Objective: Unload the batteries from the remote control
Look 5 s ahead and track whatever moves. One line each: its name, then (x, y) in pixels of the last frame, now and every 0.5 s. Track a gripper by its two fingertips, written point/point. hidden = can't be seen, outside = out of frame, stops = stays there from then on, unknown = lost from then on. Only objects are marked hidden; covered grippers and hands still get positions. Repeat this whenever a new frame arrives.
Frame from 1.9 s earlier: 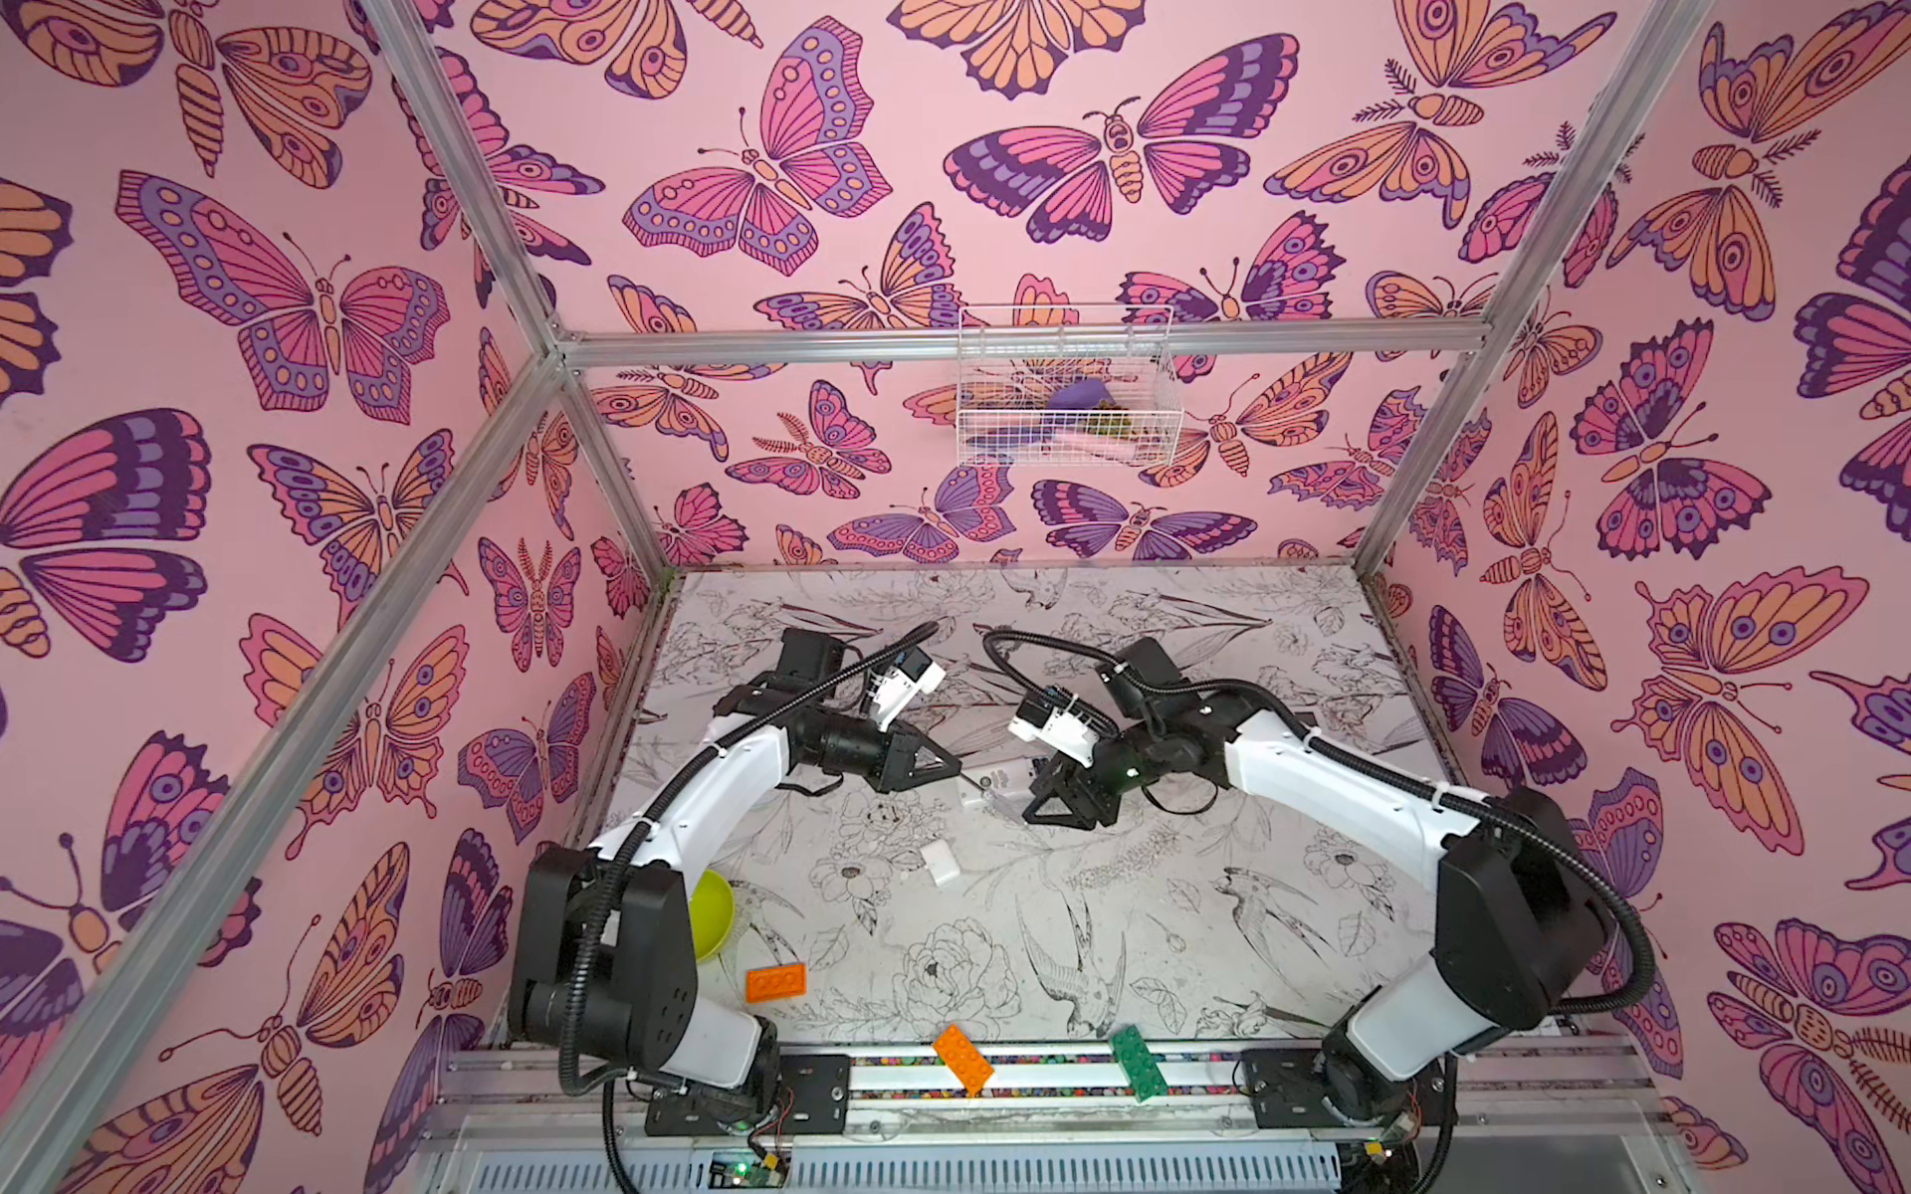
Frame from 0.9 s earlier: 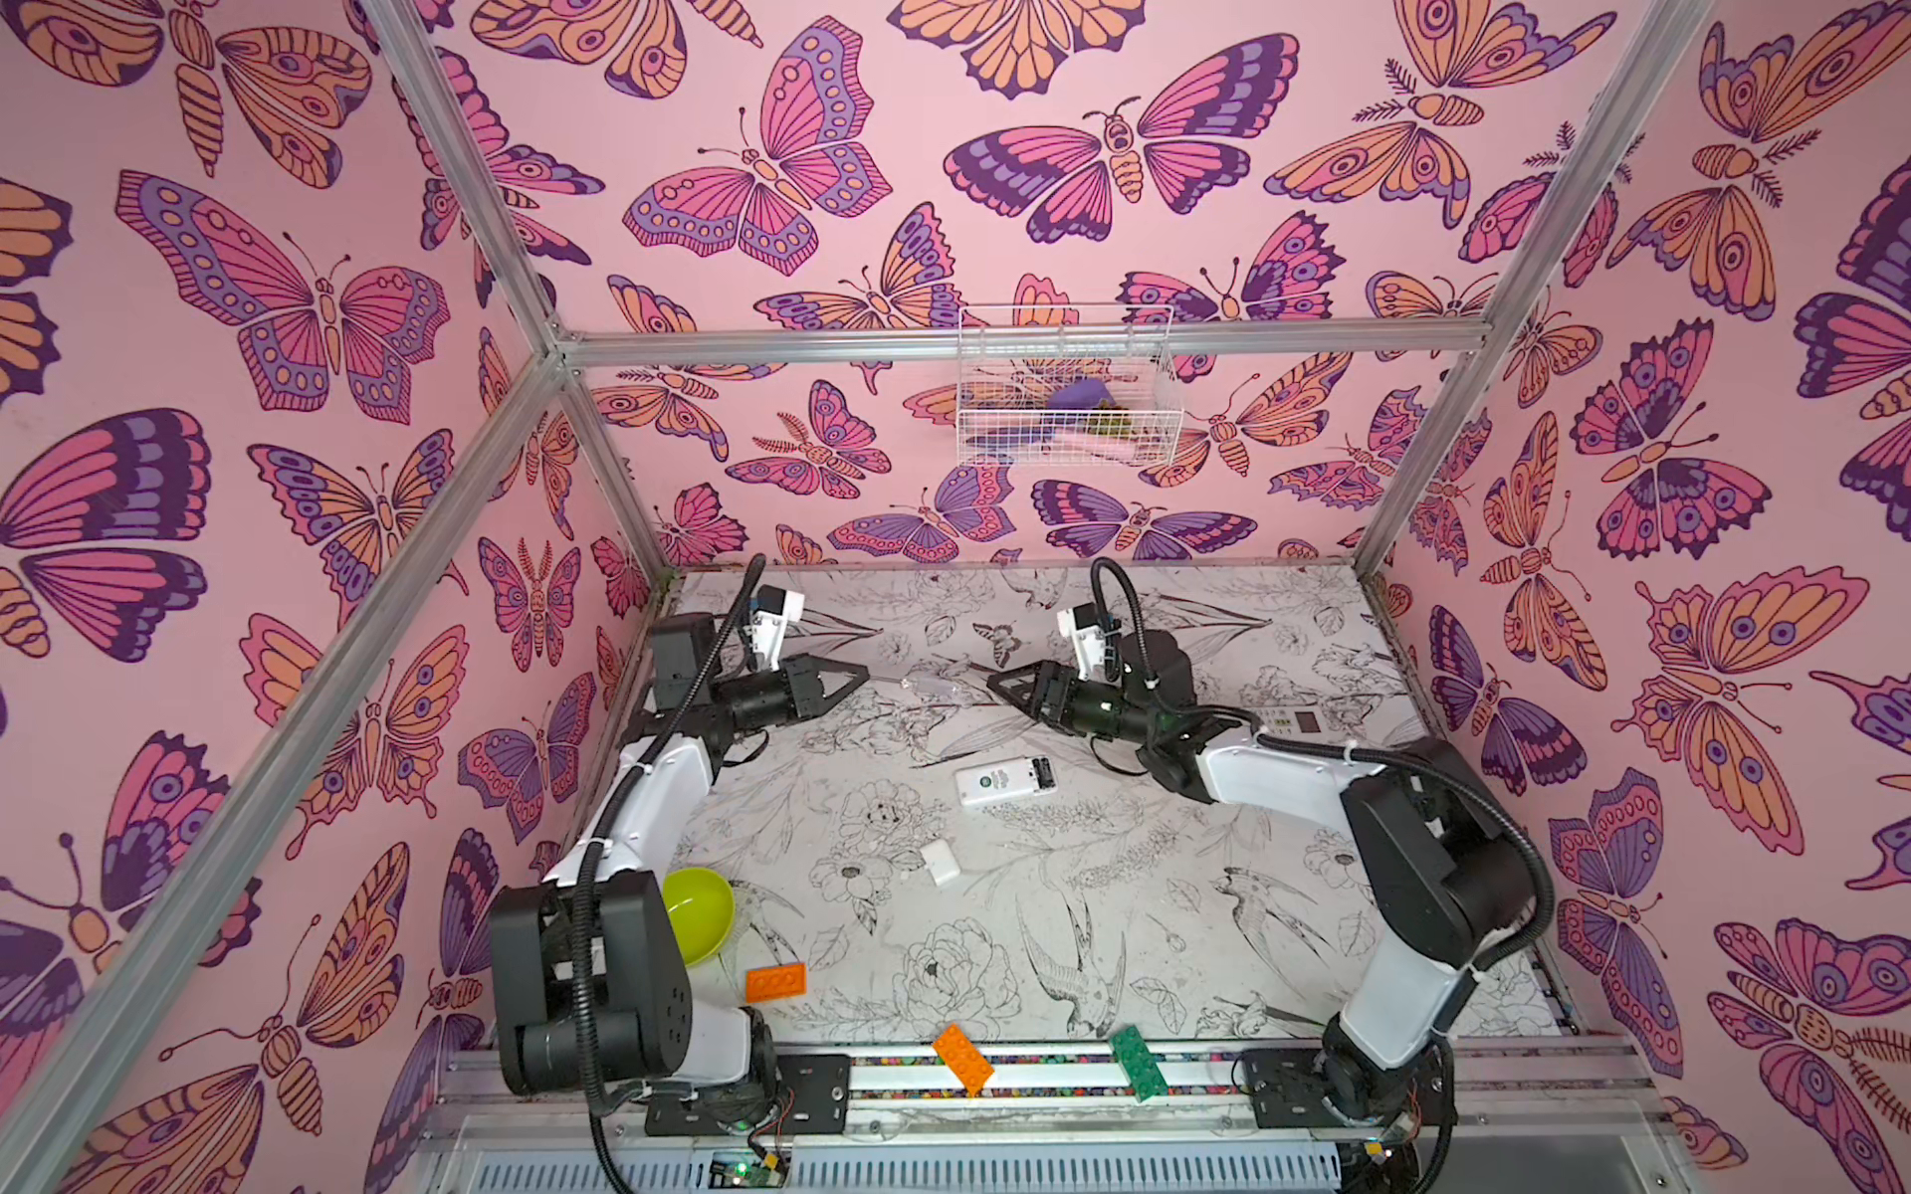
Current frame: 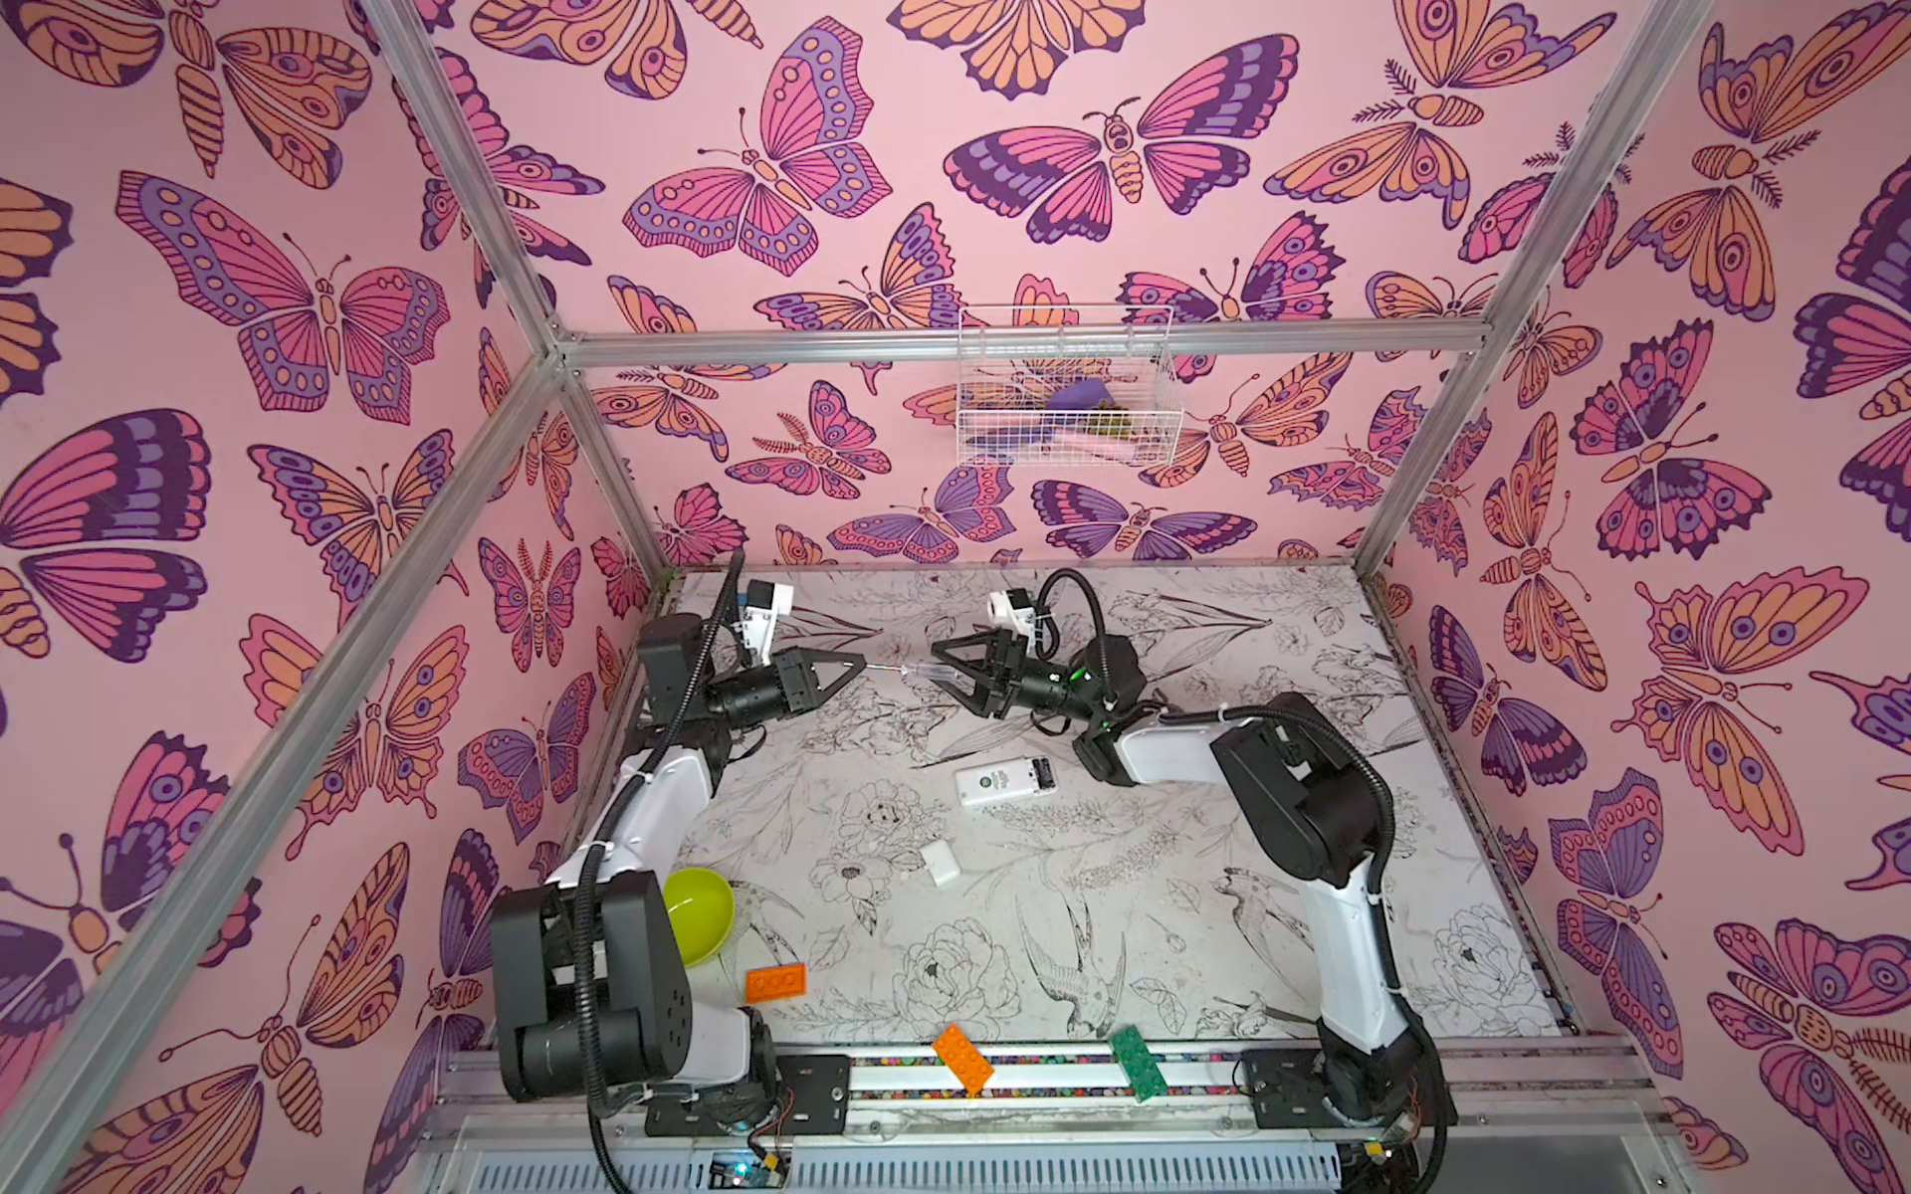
small clear-handled screwdriver: (890, 666) (896, 664) (899, 663) (918, 680) (984, 692) (1081, 701) (1131, 726) (1150, 763) (1151, 790) (1126, 801) (1101, 813)
small black battery: (1042, 773) (1042, 773) (1042, 773) (1042, 773) (1042, 773) (1042, 773) (1042, 773) (1042, 773) (1040, 783) (1034, 807) (1028, 831)
robot's left gripper: (861, 661)/(862, 661) (868, 658)/(870, 657) (873, 657)/(874, 656) (871, 664)/(880, 659) (860, 666)/(884, 661) (898, 671)/(943, 698) (972, 722)/(1002, 781) (999, 742)/(1024, 796) (1003, 764)/(1020, 811) (1001, 782)/(1009, 817) (990, 821)/(990, 857)
robot's right gripper: (931, 651)/(925, 673) (918, 653)/(912, 672) (911, 658)/(906, 671) (911, 672)/(909, 676) (1026, 662)/(1025, 666) (1105, 688)/(1108, 688) (1171, 729)/(1177, 724) (1178, 774)/(1185, 767) (1162, 796)/(1168, 788) (1146, 810)/(1152, 801) (1114, 815)/(1119, 808)

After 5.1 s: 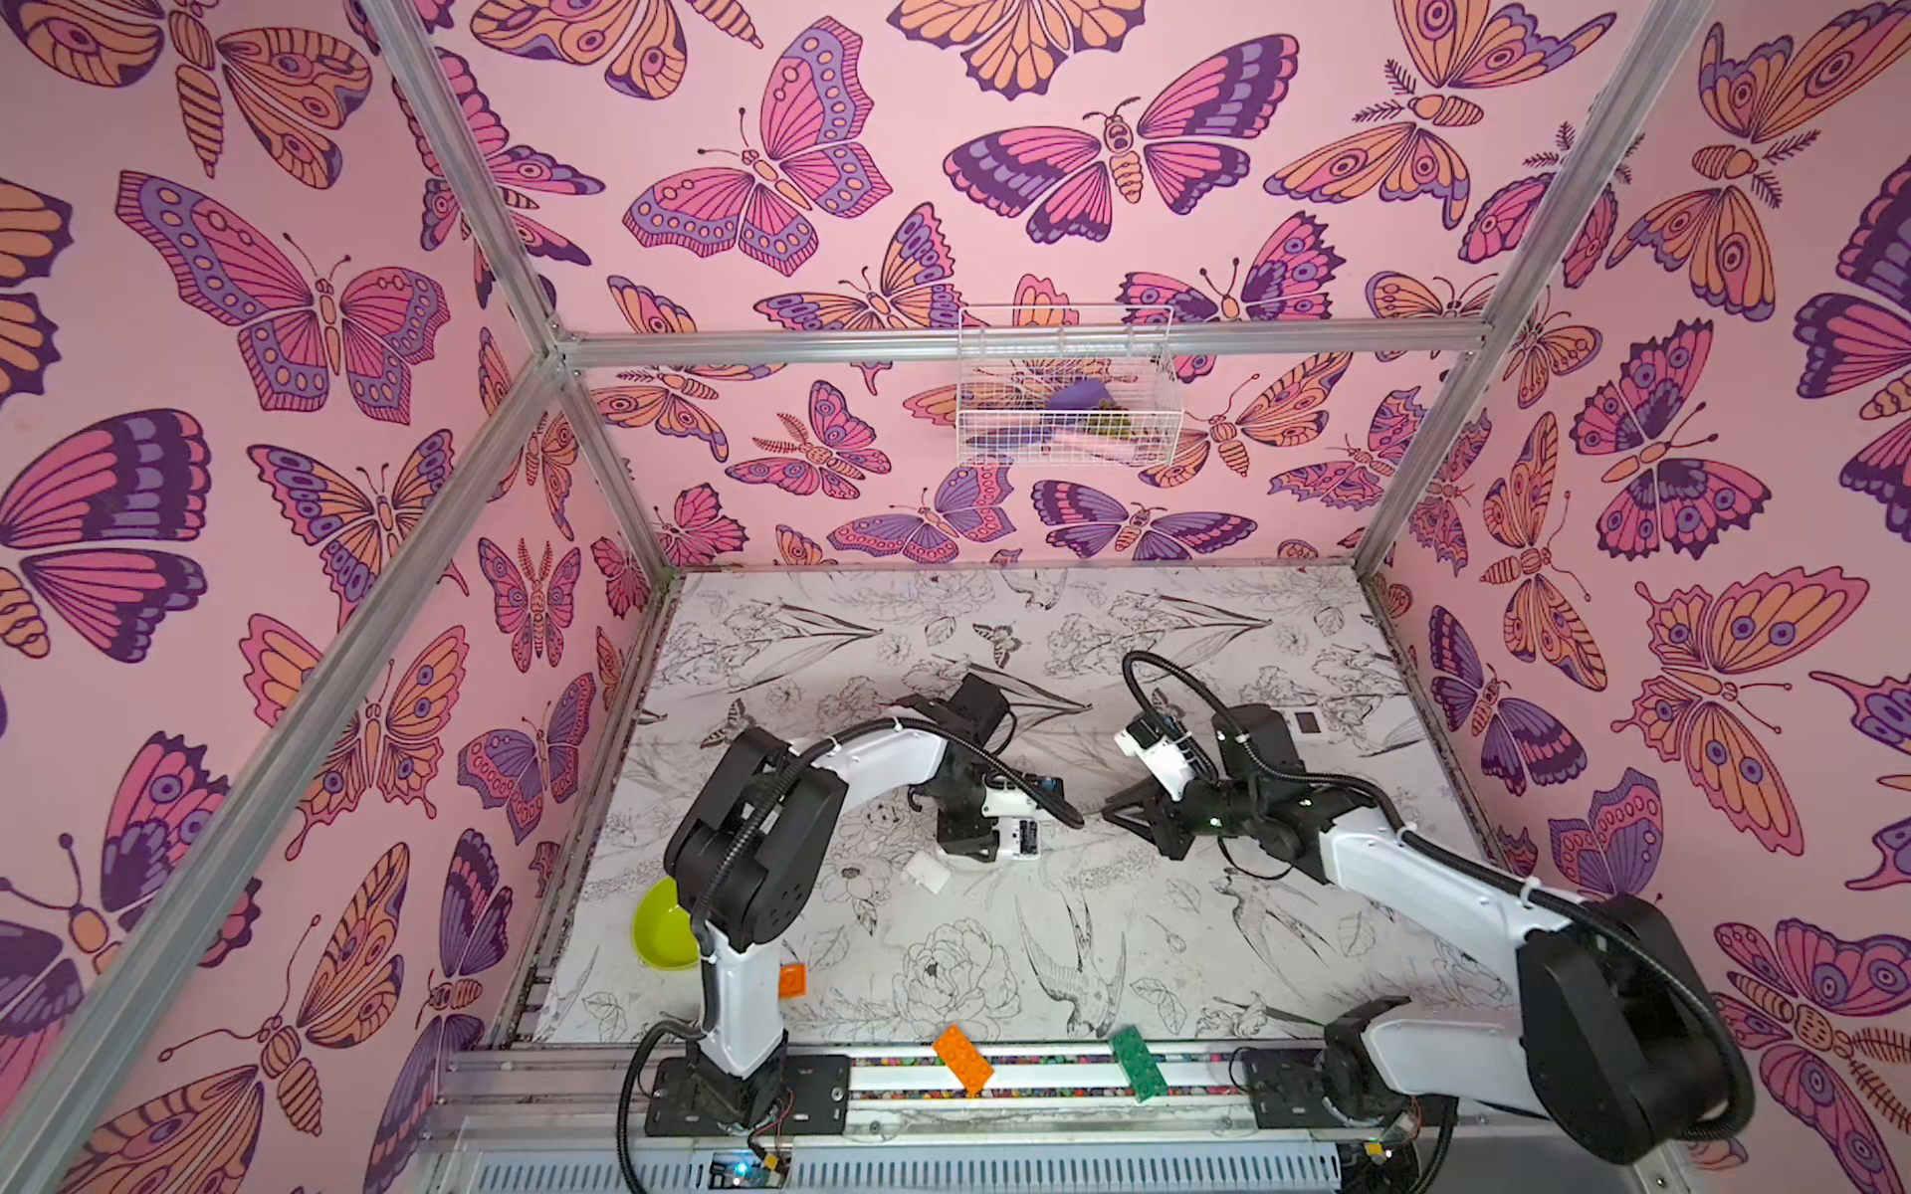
small clear-handled screwdriver: (1096, 815) (1073, 810) (1061, 810) (1063, 811) (1066, 803) (1055, 788) (1056, 811) stops
robot's right gripper: (1103, 813)/(1108, 807) (1073, 800)/(1076, 795) (1064, 812)/(1068, 807) (1072, 816)/(1074, 810) (1073, 800)/(1075, 792) (1068, 807)/(1069, 799) stops

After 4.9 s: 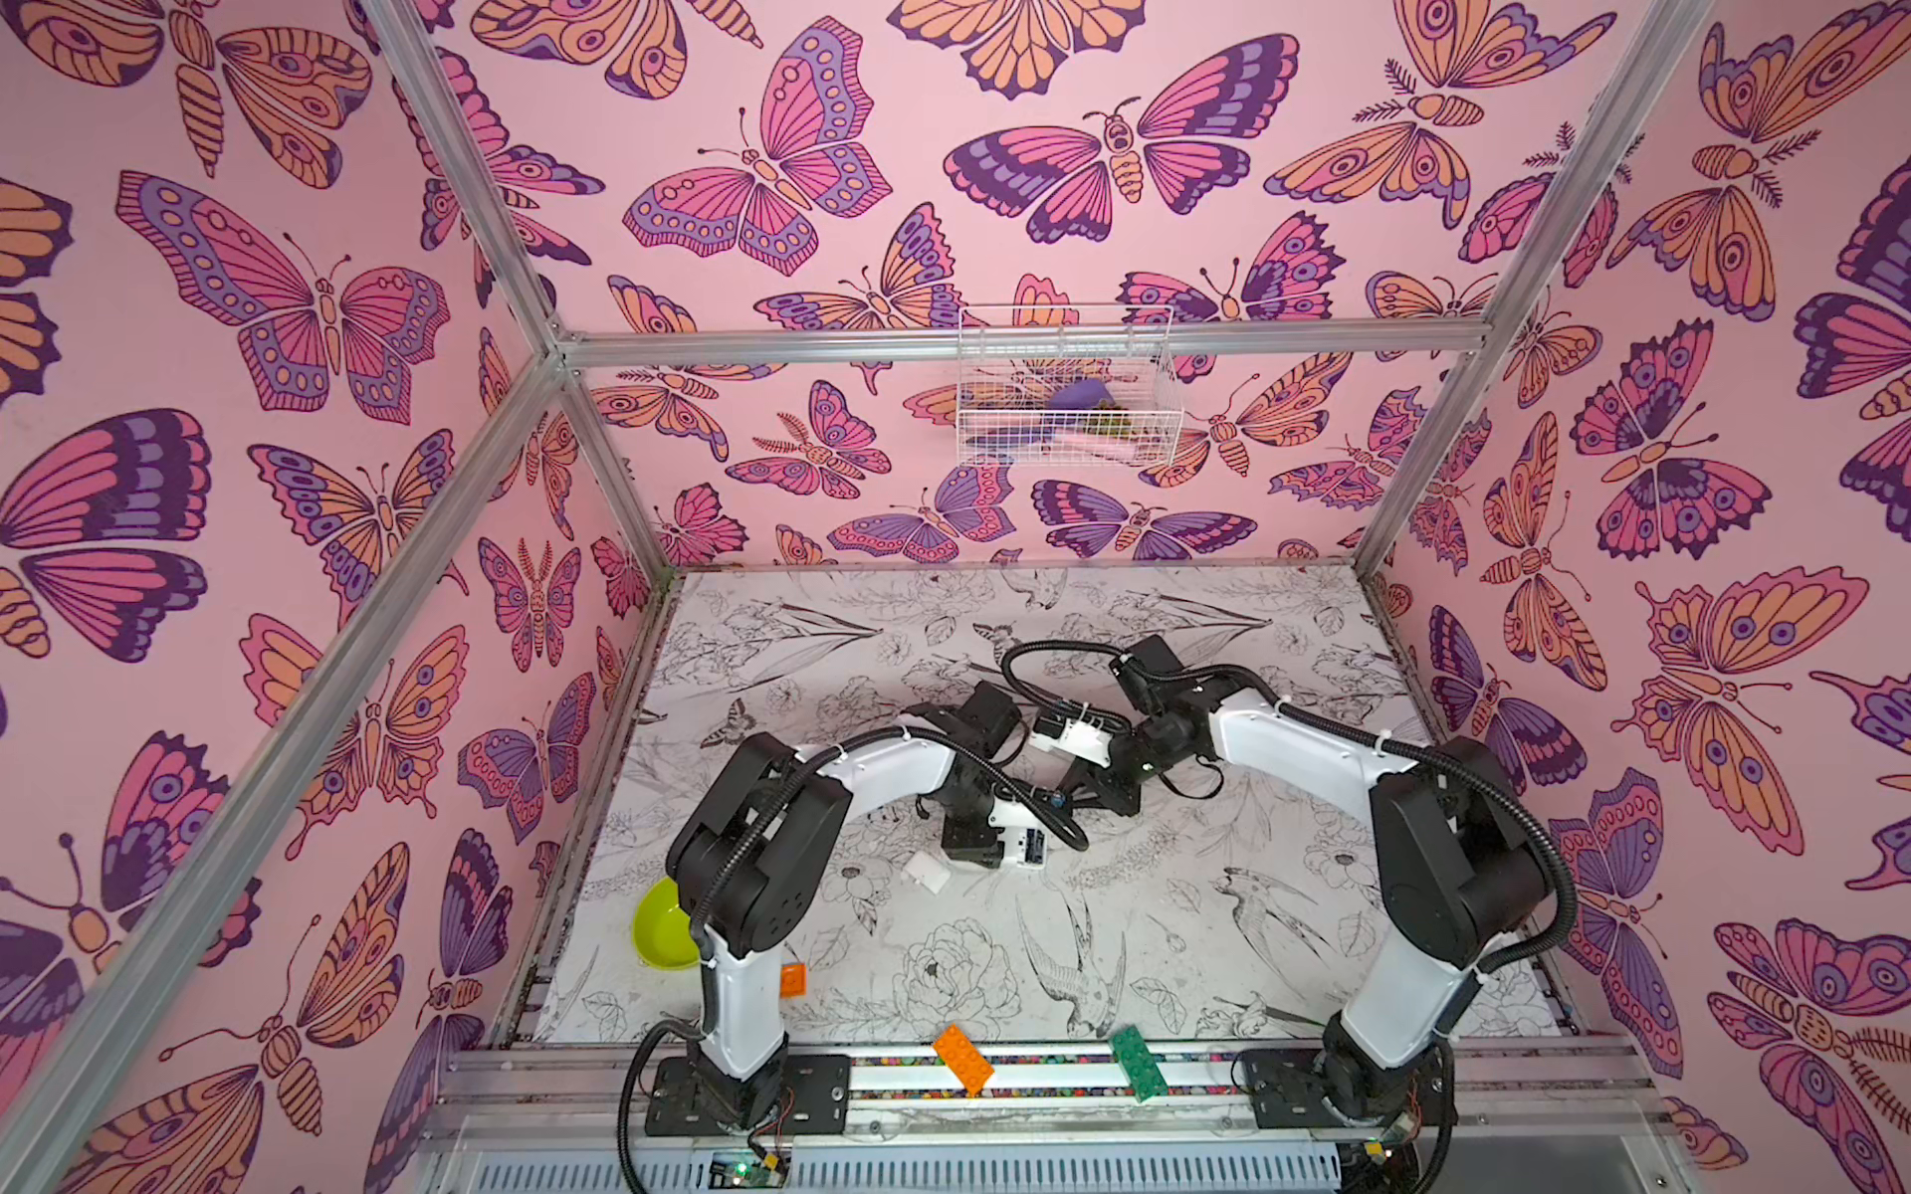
robot's right gripper: (1057, 804)/(1058, 796) (1058, 807)/(1060, 799) (1062, 803)/(1063, 794) (1061, 804)/(1063, 796) (1060, 807)/(1061, 798) (1056, 804)/(1057, 796) (1051, 799)/(1052, 792) (1062, 799)/(1063, 792) (1077, 791)/(1079, 784) (1089, 776)/(1095, 773) (1076, 783)/(1083, 782)

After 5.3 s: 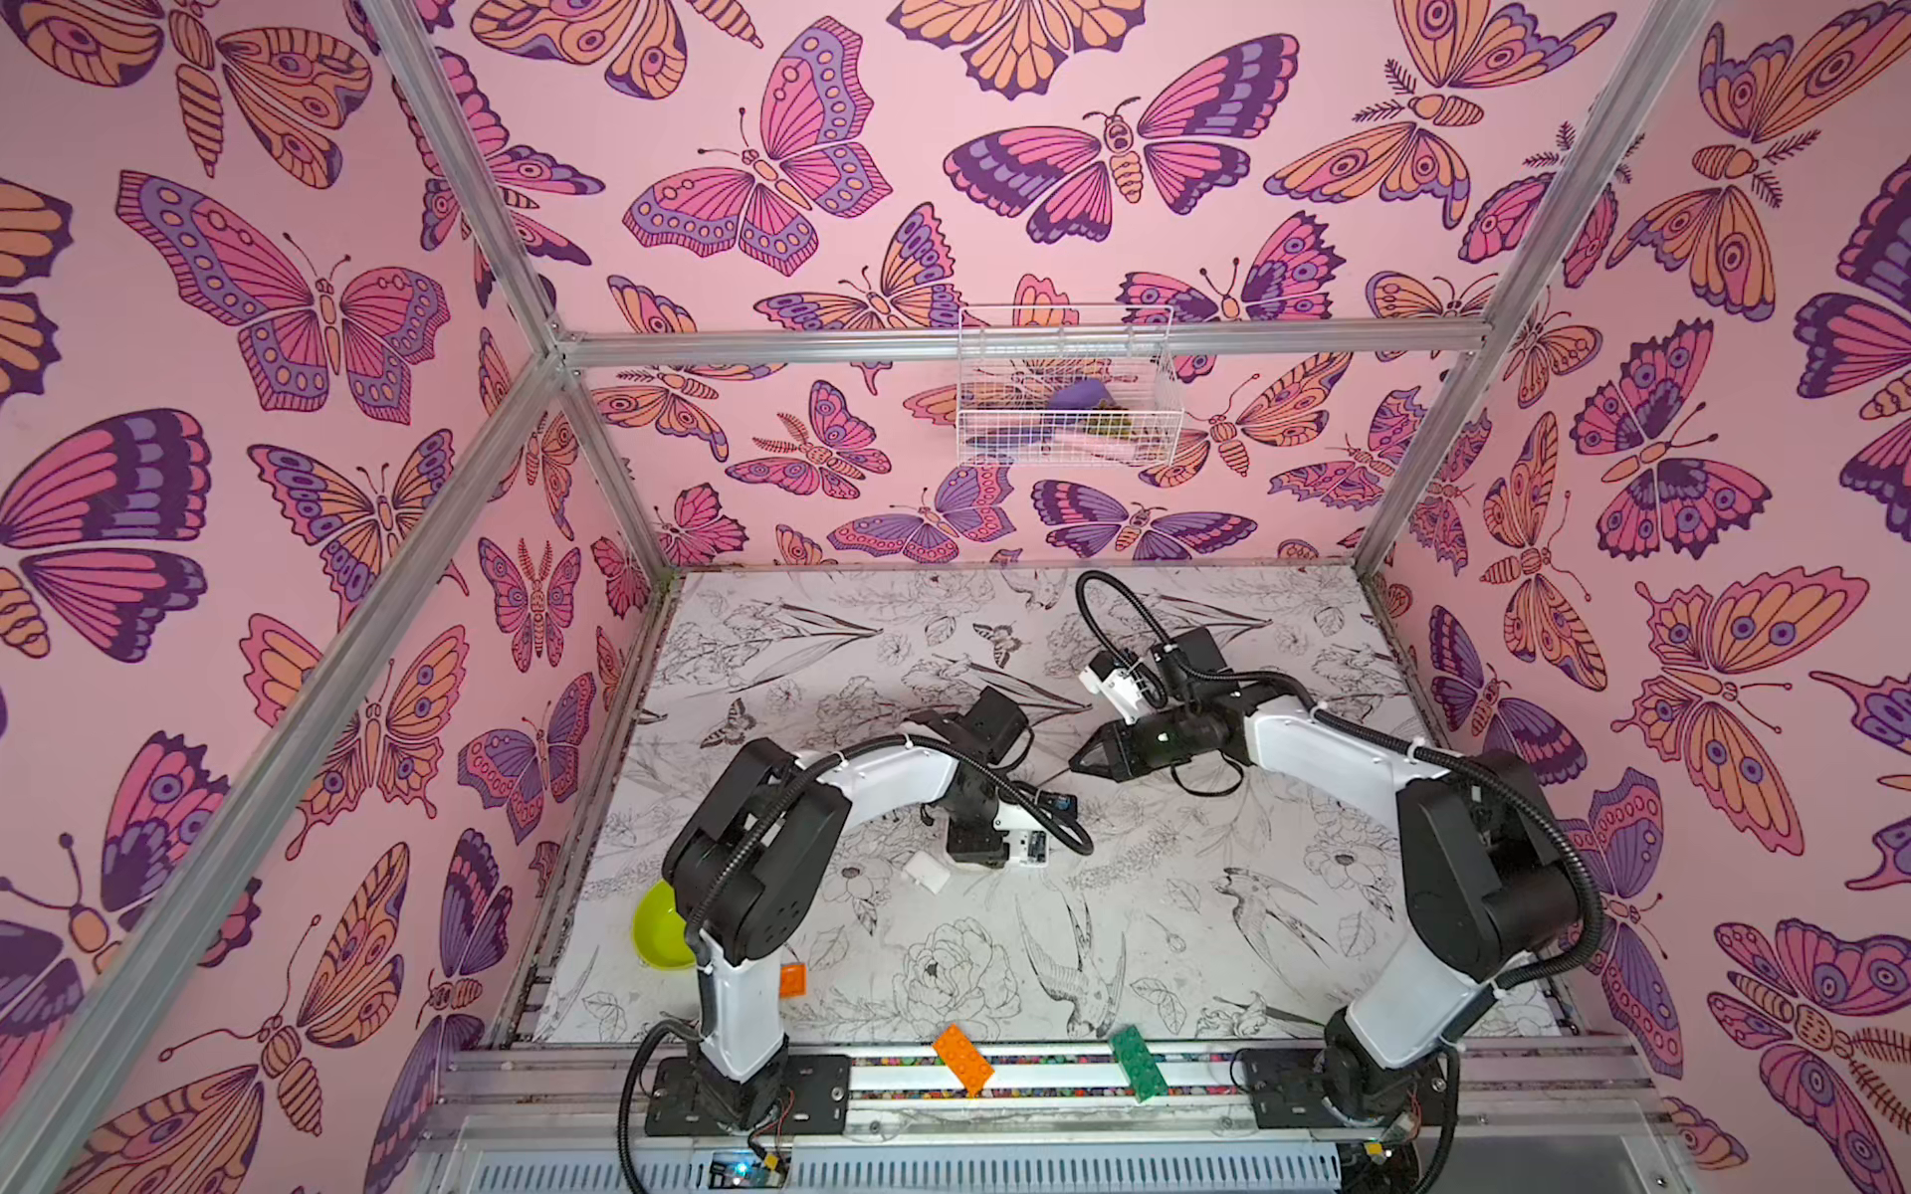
white remote control: (1021, 818) (1009, 785) (1003, 779) (992, 761) (980, 742) (947, 722) (929, 716) (929, 716) (933, 693) (972, 725) (1010, 780)
small clear-handled screwdriver: (1060, 773) (1057, 743) (1057, 743) (1066, 764) (1075, 785) (1058, 863) (1035, 927) (1033, 934) (1054, 867) (1089, 803) (1107, 785)
small black battery: (1036, 845) hidden hidden hidden hidden (1022, 900) (1010, 937) (1004, 951) (1003, 950) (1007, 960) (1011, 981)
robot's left gripper: (998, 822)/(997, 861) (1000, 761)/(998, 801) (999, 753)/(998, 793) (998, 749)/(997, 789) (996, 744)/(998, 784) (924, 707)/(946, 740) (911, 710)/(938, 739) (909, 710)/(936, 738) (915, 659)/(947, 682) (955, 722)/(990, 731) (998, 775)/(1034, 781)
robot's right gripper: (1071, 765)/(1077, 763) (1069, 733)/(1074, 733) (1069, 736)/(1074, 736) (1078, 756)/(1083, 755) (1089, 759)/(1094, 758) (1067, 858)/(1071, 855) (1040, 916)/(1044, 912) (1035, 925)/(1040, 921) (1045, 882)/(1050, 878) (1105, 789)/(1110, 787) (1124, 778)/(1132, 778)

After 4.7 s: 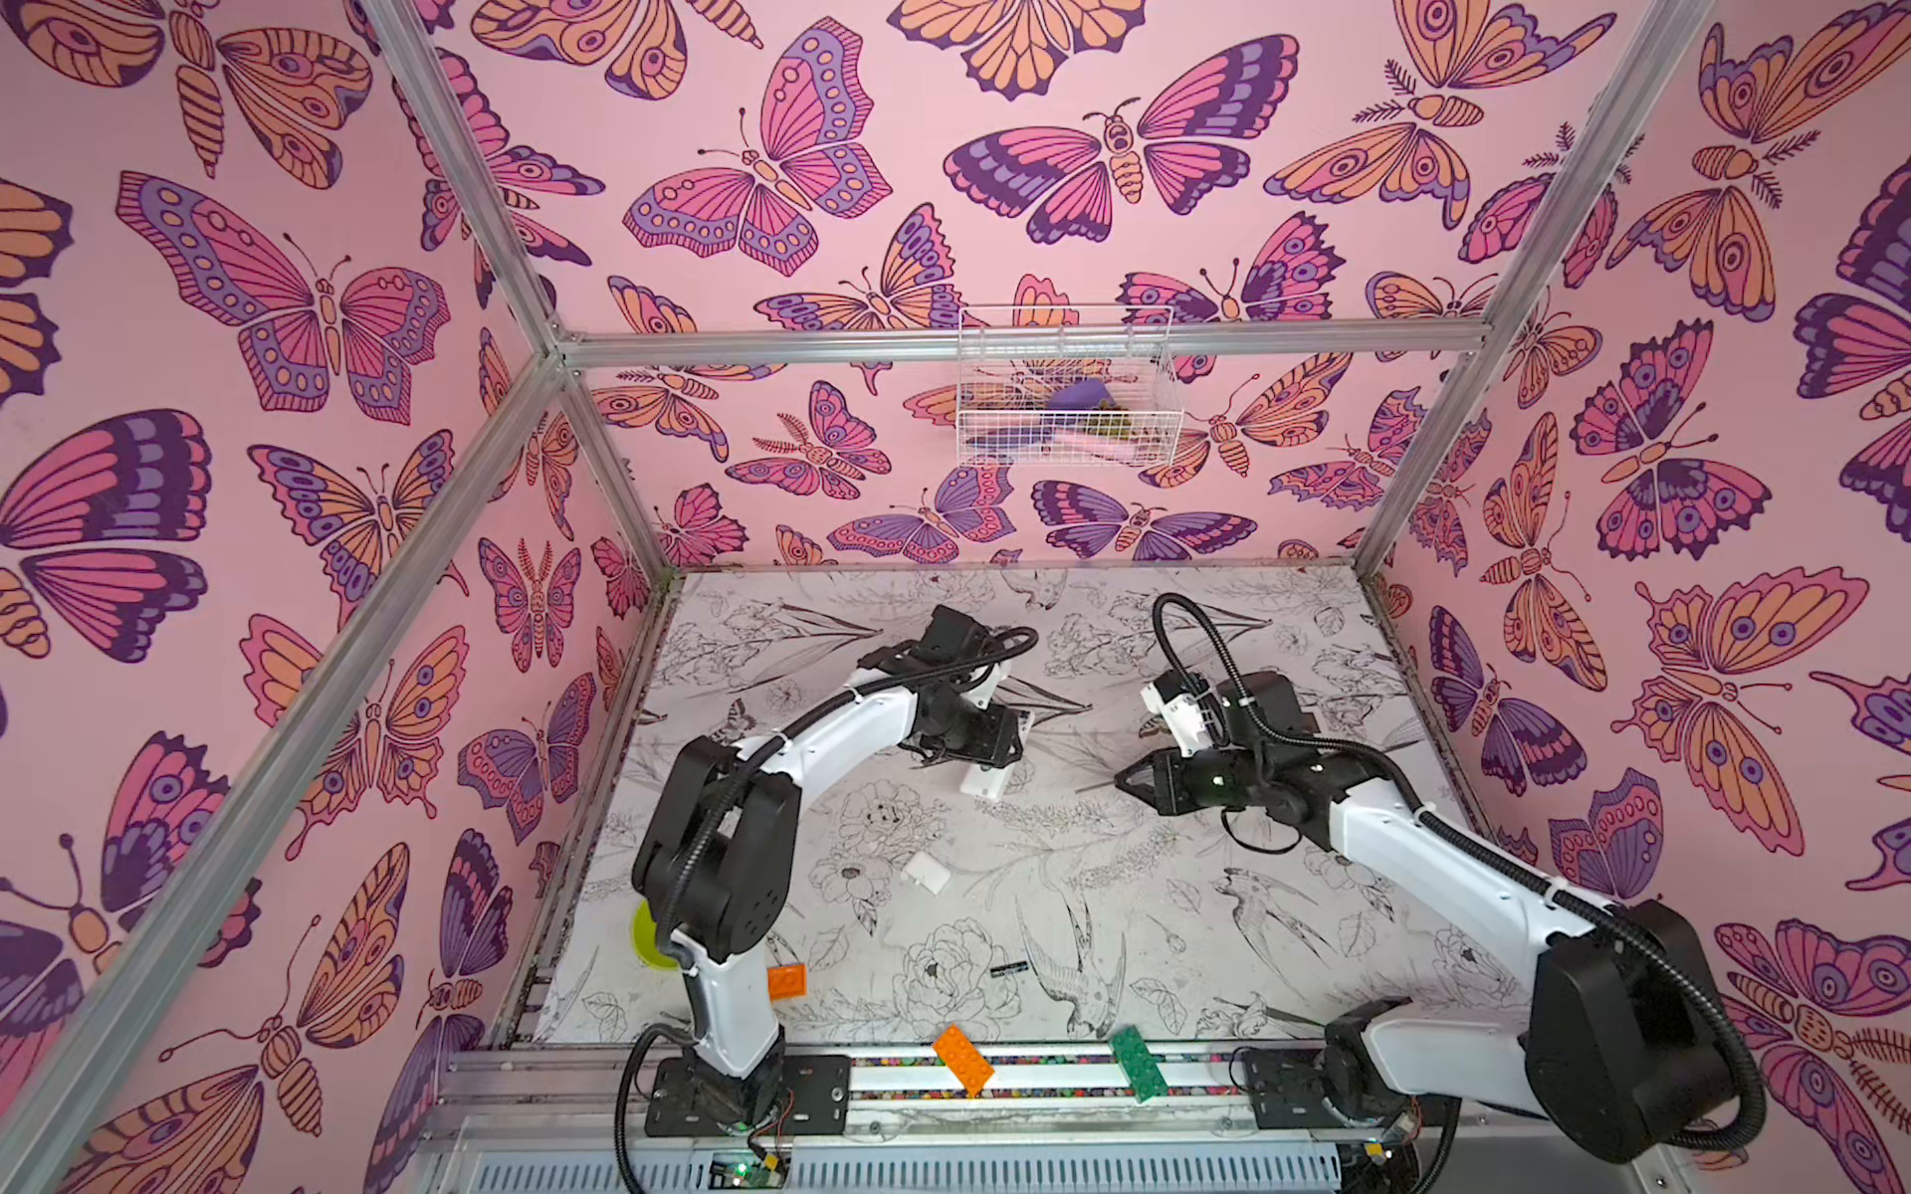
white remote control: (997, 755) (1018, 797) stops
small clear-handled screwdriver: (1105, 785) (1108, 785) (1084, 821) (1064, 988) (1056, 1015) (1074, 903) (1084, 798) (1051, 772) (1021, 756) (1021, 757) (1035, 764)
small black battery: (1009, 967) (1012, 991) (1018, 1018) (1018, 1025) (1018, 1013) (1020, 1022) stops
robot's left gripper: (983, 747)/(1019, 753) (1006, 791)/(1043, 800) (997, 788)/(1044, 801) (957, 728)/(1020, 743) (858, 690)/(929, 697) (844, 699)/(913, 709) (828, 698)/(896, 704) (809, 693)/(877, 698) (820, 689)/(884, 704) (919, 722)/(944, 779) (971, 741)/(968, 806)
robot's right gripper: (1117, 779)/(1123, 778) (1122, 780)/(1129, 780) (1097, 819)/(1102, 817) (1069, 1000)/(1068, 991) (1056, 1019)/(1057, 1009) (1073, 871)/(1079, 864) (1087, 793)/(1095, 790) (1045, 755)/(1052, 752) (1017, 754)/(1024, 751) (1030, 741)/(1037, 739) (1043, 761)/(1050, 763)

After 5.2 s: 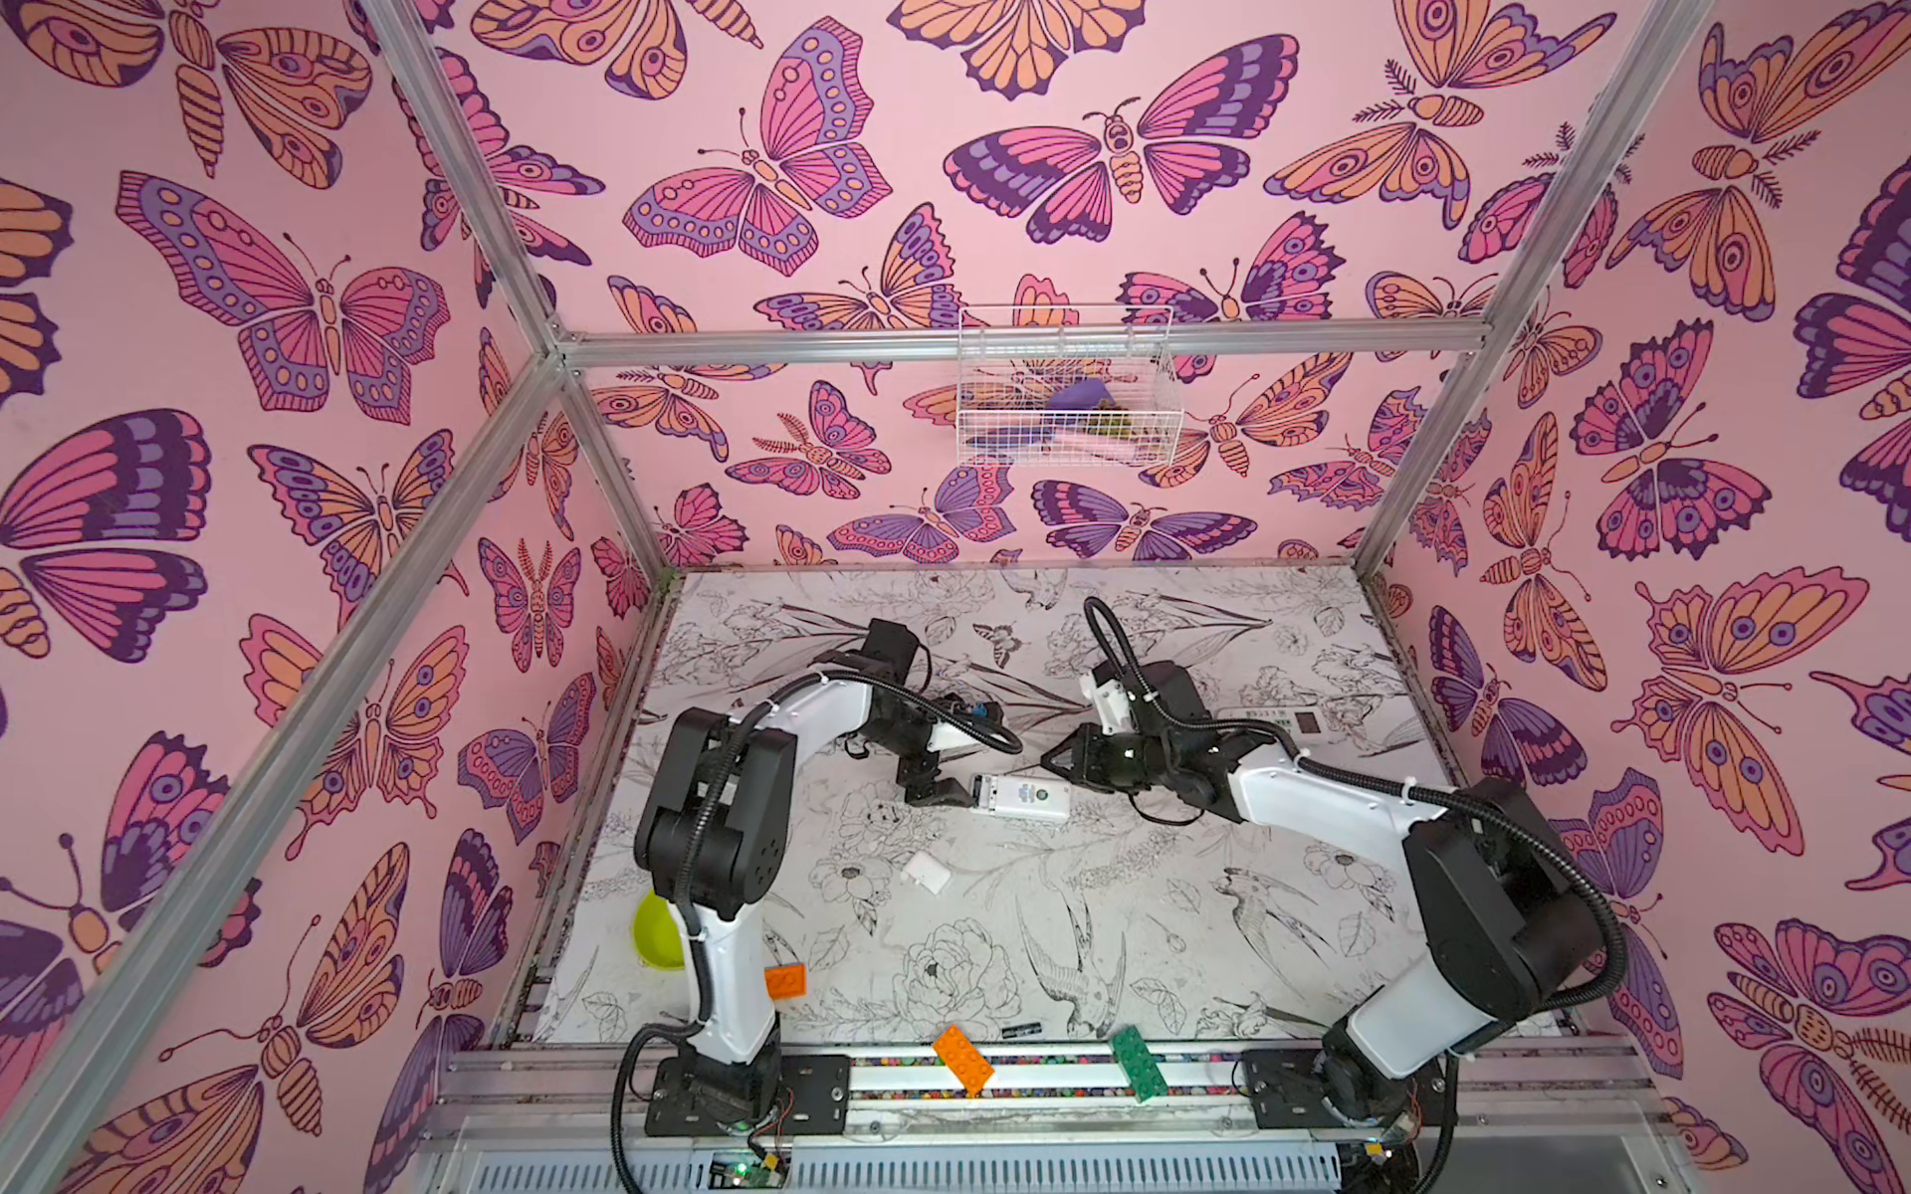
small clear-handled screwdriver: (1036, 764) (1033, 770) (1030, 776) (1028, 774) (1025, 771) (1023, 769) (1022, 767) (1017, 770) (1012, 774) (1028, 779) (1075, 785)
robot's left gripper: (978, 743)/(973, 804) (979, 771)/(971, 821) (981, 773)/(974, 810) (982, 776)/(975, 810) (983, 776)/(976, 810) (982, 777)/(974, 812) (983, 778)/(974, 819) (977, 777)/(964, 831) (965, 768)/(955, 822) (965, 775)/(958, 813) (962, 796)/(957, 821)
robot's right gripper: (1042, 761)/(1049, 763) (1031, 775)/(1039, 778) (1024, 776)/(1031, 779) (1022, 773)/(1030, 776) (1017, 772)/(1024, 775) (1013, 771)/(1020, 774) (1012, 773)/(1019, 776) (1007, 778)/(1013, 781) (1002, 774)/(1009, 777) (1041, 772)/(1047, 774) (1089, 783)/(1096, 785)

